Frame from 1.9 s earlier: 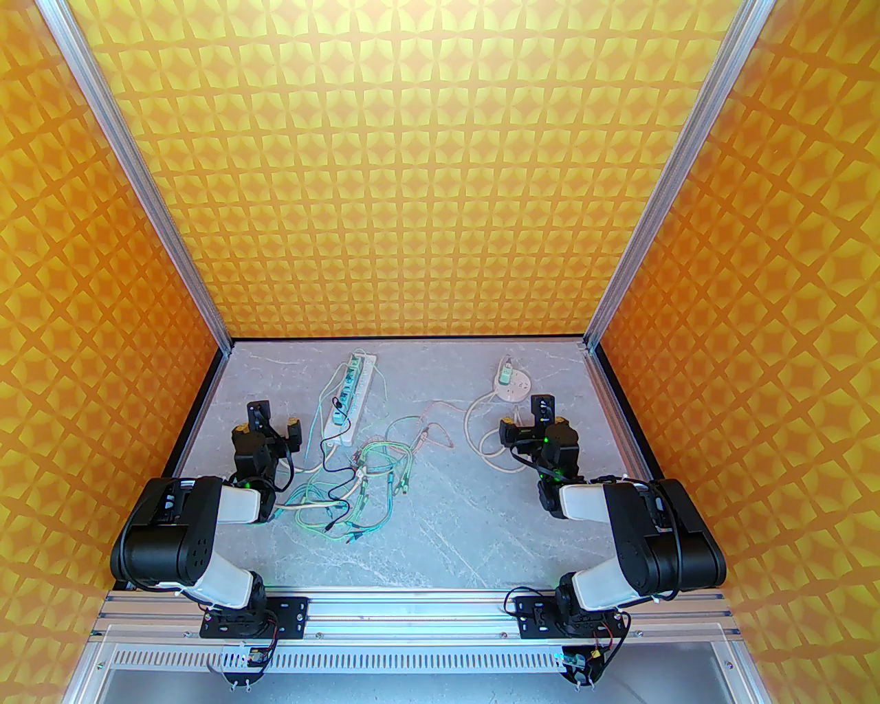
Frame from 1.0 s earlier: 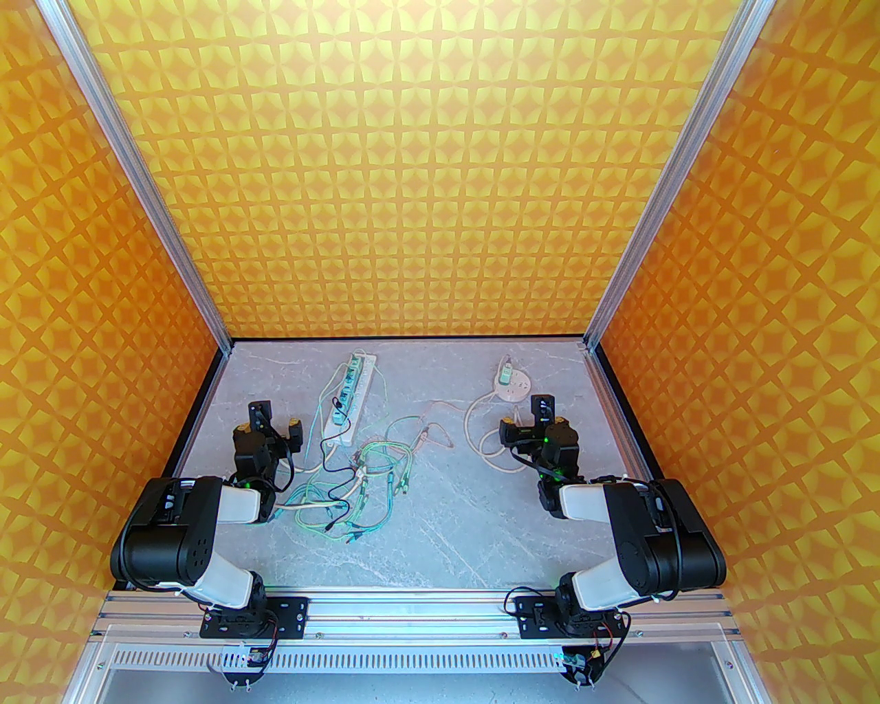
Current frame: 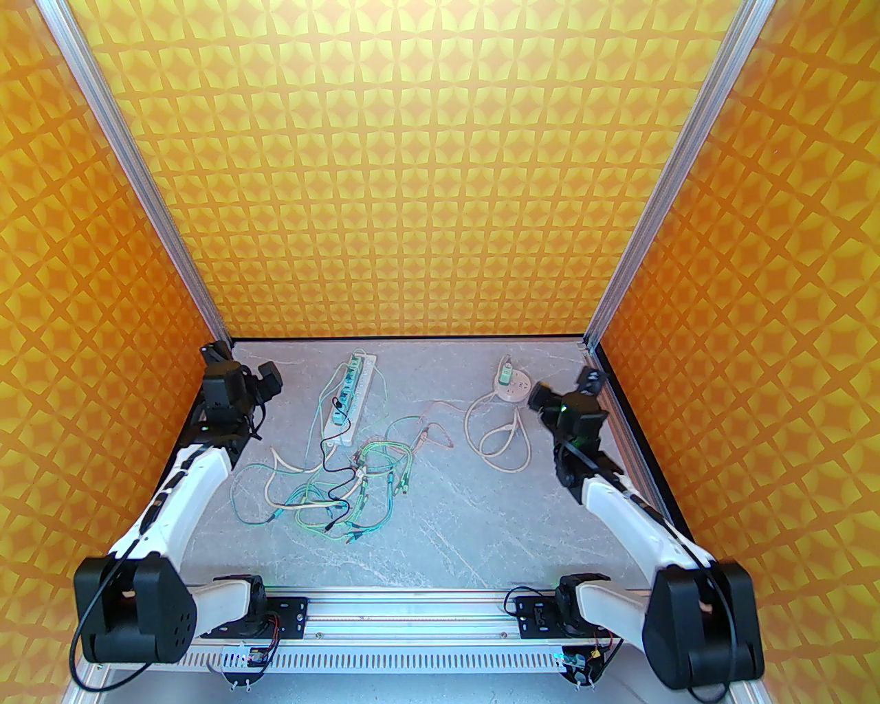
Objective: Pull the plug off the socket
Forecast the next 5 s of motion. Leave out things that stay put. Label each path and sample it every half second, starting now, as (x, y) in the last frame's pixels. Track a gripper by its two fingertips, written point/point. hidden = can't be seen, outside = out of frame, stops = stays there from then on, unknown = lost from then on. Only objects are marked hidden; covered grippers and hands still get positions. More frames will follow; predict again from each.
round pink socket: (513, 385) (513, 385) (513, 385) (513, 385) (512, 385) (507, 388) (483, 406) (460, 416) (448, 418) stops
light green plug: (506, 374) (506, 374) hidden hidden (505, 375) (498, 378) (474, 395) (452, 406) (440, 408) hidden hidden
left gripper: (220, 389)/(272, 368) (245, 408)/(303, 389) (291, 422)/(351, 417) (302, 427)/(360, 423) (309, 430)/(366, 428) (309, 430)/(367, 428) (309, 430)/(367, 428) (320, 426)/(376, 426) (342, 420)/(393, 422) (394, 409)/(436, 412) (422, 406)/(455, 412)
right gripper: (535, 391)/(583, 410) (533, 384)/(583, 404) (502, 373)/(545, 381) (496, 367)/(530, 375) (493, 367)/(518, 373) (490, 375)/(508, 380) (466, 394)/(484, 396) (439, 395)/(469, 395) (430, 387)/(473, 387) (472, 388)/(513, 399) (487, 388)/(528, 404)

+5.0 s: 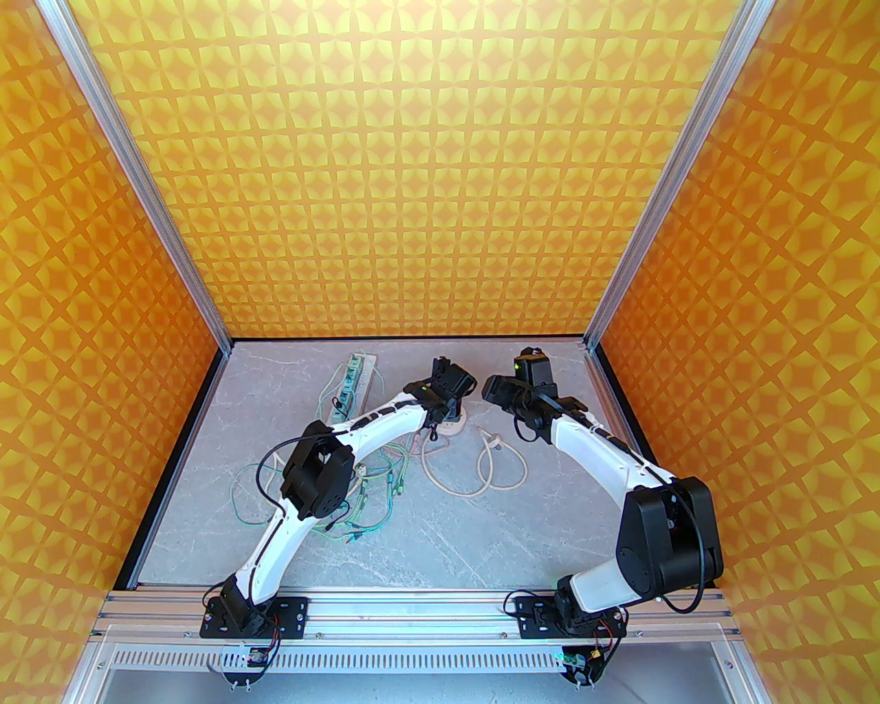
right gripper: (487, 388)/(528, 404) (488, 391)/(525, 411) (473, 401)/(496, 420) (464, 407)/(482, 424) (461, 408)/(477, 424) (459, 408)/(475, 423) stops

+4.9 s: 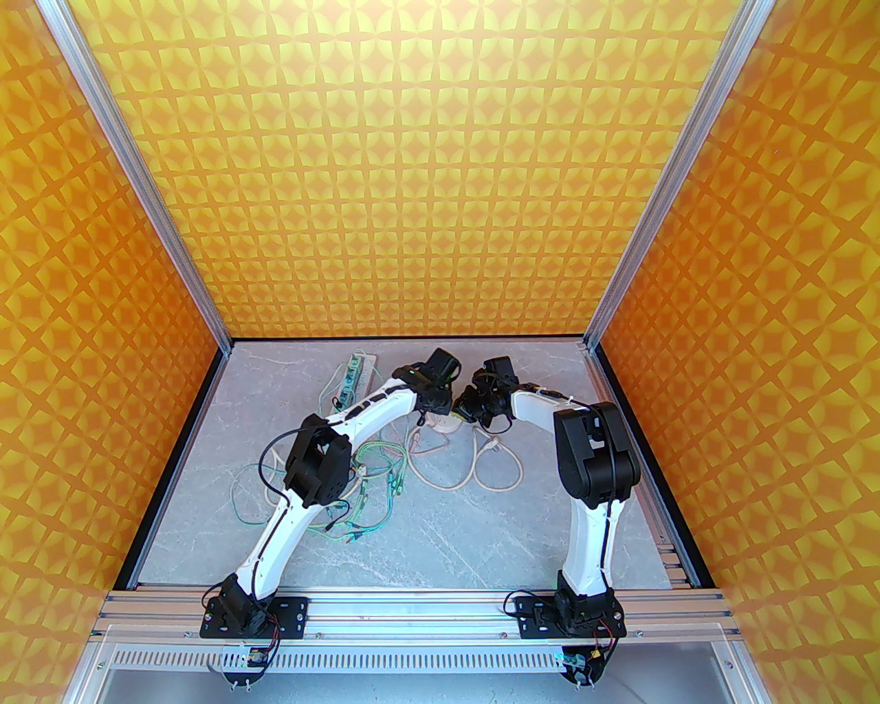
left gripper: (428, 400)/(444, 407) (429, 401)/(445, 408) (429, 400)/(445, 407) (428, 399)/(445, 406) (428, 399)/(444, 406) (429, 396)/(445, 403) (432, 403)/(448, 410) (437, 400)/(454, 407) (443, 392)/(459, 399) (476, 395)/(492, 401) (481, 379)/(497, 385)
right gripper: (454, 407)/(469, 421) (454, 407)/(469, 421) (454, 407)/(469, 421) (454, 407)/(469, 421) (454, 407)/(469, 421) (452, 406)/(467, 419) (477, 401)/(494, 415) (473, 407)/(490, 421) (495, 404)/(514, 421) (521, 403)/(553, 425) (523, 406)/(558, 429)

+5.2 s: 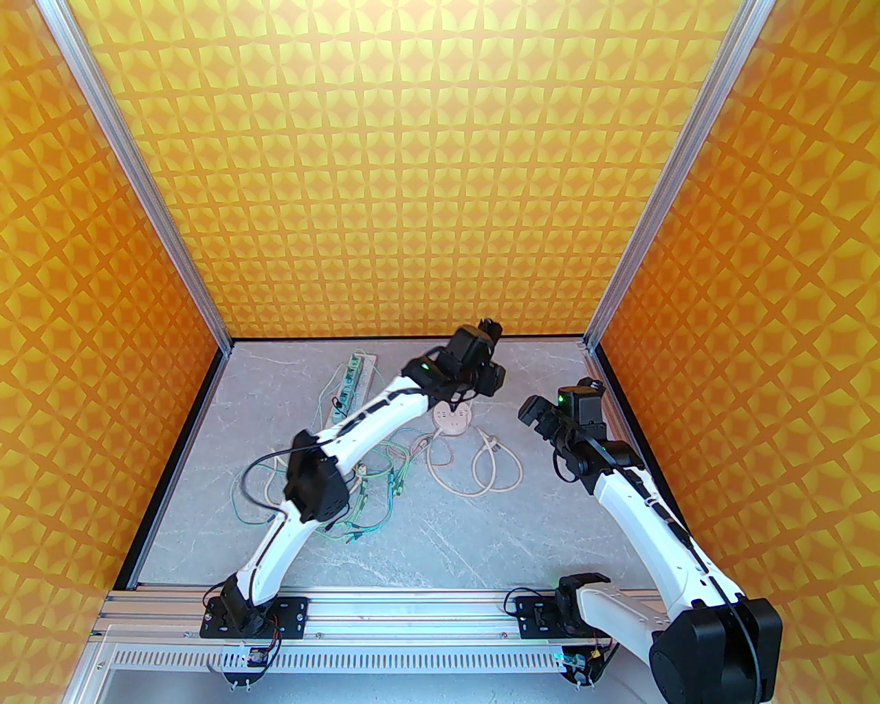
white power strip: (351, 399) (351, 399) (351, 399) (351, 399) (351, 399) (351, 399) (351, 399) (366, 406) stops
teal plug with black cable: (340, 417) (340, 417) (340, 417) hidden hidden (340, 417) (340, 417) (360, 425) stops
left gripper: (483, 373)/(499, 378) (485, 391)/(501, 396) (463, 391)/(509, 399) (440, 374)/(492, 379) (371, 381)/(423, 376) (300, 400)/(344, 382) (303, 419)/(341, 397) (322, 429)/(358, 405) (314, 419)/(357, 400) (303, 425)/(352, 408) (294, 436)/(344, 420)
right gripper: (524, 407)/(560, 430) (523, 410)/(559, 433) (520, 411)/(556, 434) (508, 410)/(546, 430) (465, 409)/(504, 423) (403, 402)/(440, 408) (396, 404)/(433, 408) (397, 407)/(434, 411) (395, 407)/(431, 411) (381, 424)/(416, 423) (370, 444)/(402, 440)

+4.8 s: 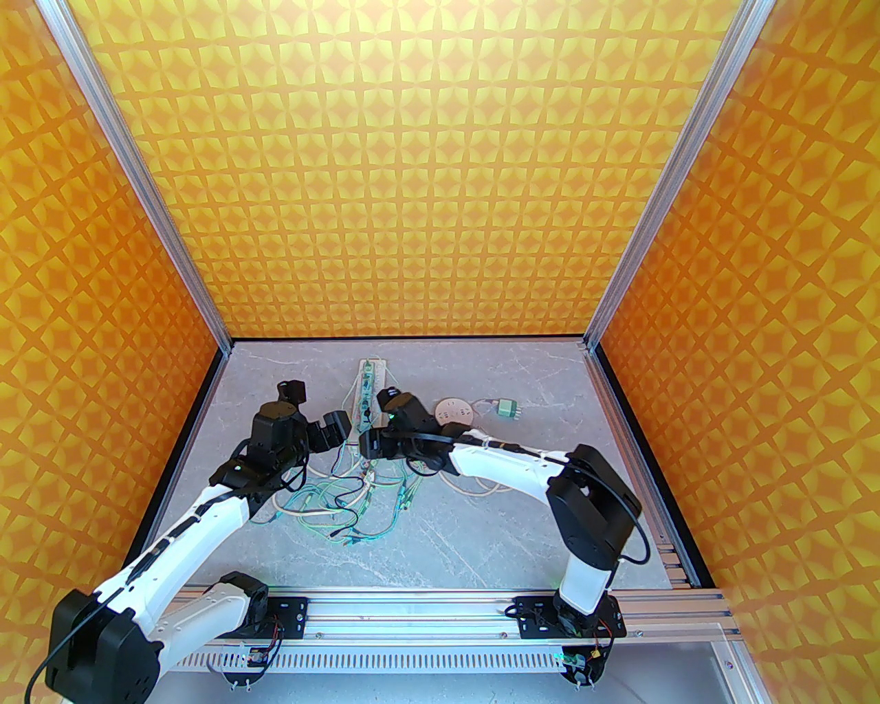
left gripper: (291, 435)/(344, 417) (297, 438)/(345, 425) (300, 440)/(346, 431) (294, 435)/(343, 426) (289, 429)/(340, 420) (307, 426)/(351, 423) (330, 425)/(365, 426) (343, 422)/(373, 424) (352, 421)/(375, 424) stops
right gripper: (362, 445)/(396, 440) (382, 442)/(412, 439) (399, 438)/(425, 438) (400, 436)/(428, 436) (401, 434)/(430, 434) (401, 432)/(430, 432) (402, 432)/(431, 432) (403, 435)/(432, 435) (403, 435)/(431, 435) (400, 419)/(425, 424) (396, 399)/(413, 409)

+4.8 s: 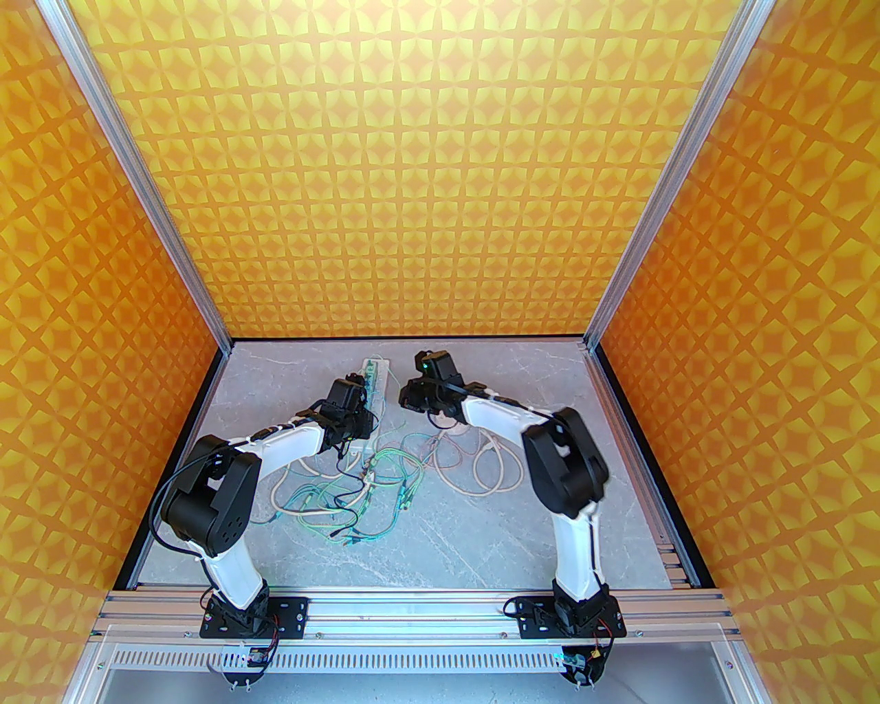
left gripper: (356, 422)/(373, 425) (357, 422)/(373, 425) (357, 422)/(374, 425) (357, 421)/(374, 424) (357, 418)/(374, 421) (343, 415)/(360, 417) (300, 409)/(317, 412) (255, 420)/(269, 413) (246, 424)/(259, 414) (246, 425)/(259, 415) (239, 437)/(265, 414)
right gripper: (400, 399)/(418, 408) (389, 400)/(405, 410) (378, 402)/(392, 412) stops

